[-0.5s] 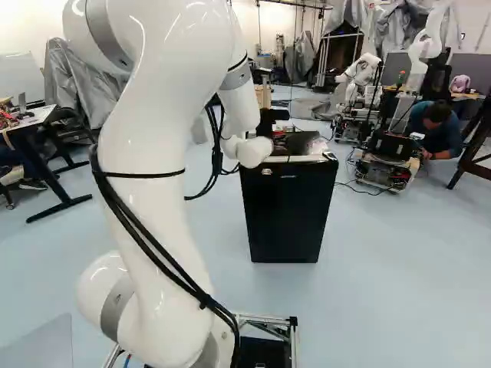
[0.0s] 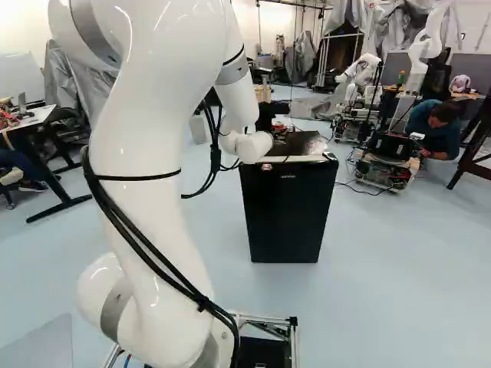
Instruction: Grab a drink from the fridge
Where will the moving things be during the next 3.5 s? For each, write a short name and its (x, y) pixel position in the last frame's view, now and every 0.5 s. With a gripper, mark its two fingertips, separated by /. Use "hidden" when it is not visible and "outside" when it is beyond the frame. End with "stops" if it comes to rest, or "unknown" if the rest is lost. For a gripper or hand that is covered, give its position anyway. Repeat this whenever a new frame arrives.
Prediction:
red drink can: (277, 133) (271, 137) (265, 140) (255, 146) (242, 156) (230, 167) (226, 175) (226, 176)
robot gripper: (270, 133)/(285, 134) (264, 137)/(280, 137) (258, 140)/(274, 141) (248, 146)/(264, 146) (234, 156)/(251, 156) (222, 167)/(240, 168) (217, 175)/(236, 176) (216, 176)/(236, 177)

